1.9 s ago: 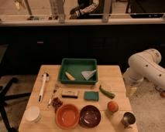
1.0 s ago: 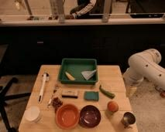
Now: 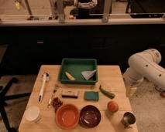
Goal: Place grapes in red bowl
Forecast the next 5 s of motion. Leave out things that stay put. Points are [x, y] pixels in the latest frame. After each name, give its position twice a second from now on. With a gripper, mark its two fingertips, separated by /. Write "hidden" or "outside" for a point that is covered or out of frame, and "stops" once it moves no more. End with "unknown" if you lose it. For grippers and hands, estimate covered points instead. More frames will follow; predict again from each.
robot's right gripper: [128, 96]/[123, 77] [128, 96]/[123, 77] [128, 96]/[123, 78] [121, 97]/[118, 79] [115, 97]/[107, 78] [105, 96]/[93, 79] [102, 96]/[87, 82] [102, 95]/[86, 82] [91, 92]/[74, 84] [85, 92]/[67, 88] [81, 94]/[63, 93]

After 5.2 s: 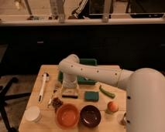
robot's right gripper: [79, 95]/[61, 95] [76, 97]/[58, 97] [72, 100]/[54, 102] [70, 101]/[52, 104] [70, 102]/[52, 104] [70, 101]/[53, 103] [68, 101]/[50, 103] [65, 103]/[50, 105] [60, 104]/[56, 105] [58, 104]/[57, 104] [55, 102]/[54, 103]

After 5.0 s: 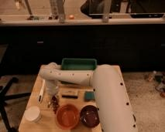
bunch of red grapes: [55, 103] [52, 101] [49, 99] [47, 96] [48, 95] [54, 97] [56, 100] [59, 103] [62, 107] [64, 111] [64, 113]
robot's right gripper: [55, 102]/[54, 103] [52, 100]/[51, 100] [49, 97]/[47, 97] [46, 95]/[45, 95] [47, 94]/[45, 94] [53, 95]/[52, 95] [57, 97]/[56, 98] [60, 102]/[58, 102] [62, 105]/[61, 106] [64, 109]/[63, 109] [65, 112]/[64, 112]

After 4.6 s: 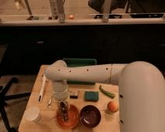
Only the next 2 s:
bunch of red grapes: [64, 112] [64, 113] [64, 115] [64, 115] [65, 117]
robot's right gripper: [64, 110]/[63, 110] [65, 112]/[64, 112] [65, 114]/[63, 114] [70, 114]/[58, 115] [74, 113]/[54, 114]

